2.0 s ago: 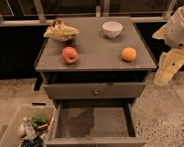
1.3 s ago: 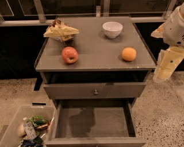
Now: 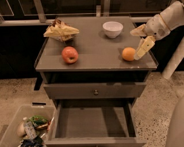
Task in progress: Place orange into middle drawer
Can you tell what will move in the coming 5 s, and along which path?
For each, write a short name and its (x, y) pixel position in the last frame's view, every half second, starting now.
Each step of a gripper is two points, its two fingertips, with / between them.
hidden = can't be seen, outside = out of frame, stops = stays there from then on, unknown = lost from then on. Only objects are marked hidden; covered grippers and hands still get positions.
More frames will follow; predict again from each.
orange: (129, 54) (129, 54) (129, 54) (129, 54) (129, 54) (128, 54) (128, 53) (127, 53) (126, 52) (134, 56) (145, 73)
robot gripper with yellow fingers: (136, 58)/(131, 33) (136, 55)/(132, 29) (134, 55)/(130, 30) (131, 63)/(128, 41) (129, 67)/(125, 47) (126, 64)/(125, 48) (123, 61)/(124, 49) (123, 60)/(124, 48) (122, 59)/(123, 47) (131, 65)/(131, 51) (141, 83)/(140, 68)

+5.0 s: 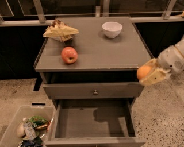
orange: (145, 73) (144, 81) (143, 91) (141, 106) (137, 121) (132, 122) (115, 125) (107, 124) (107, 122) (109, 123) (116, 124)
robot gripper with yellow fingers: (141, 83)/(140, 68) (140, 90)/(140, 76) (139, 100)/(139, 86) (138, 116)/(136, 100) (133, 131)/(133, 114) (128, 132)/(127, 115) (112, 135)/(112, 119) (103, 133)/(105, 119) (103, 131)/(105, 117) (106, 131)/(107, 118) (113, 132)/(114, 119)

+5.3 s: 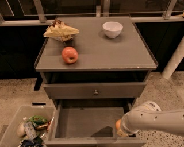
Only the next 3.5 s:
orange: (121, 125) (121, 122) (120, 119) (119, 118) (118, 119) (118, 120) hidden hidden
robot gripper with yellow fingers: (118, 133)/(119, 120) (118, 130)/(120, 118) (118, 126)/(119, 115) (116, 124)/(117, 114) (115, 126)/(117, 115) (115, 126)/(116, 117) (115, 129)/(117, 116) (114, 133)/(118, 116)

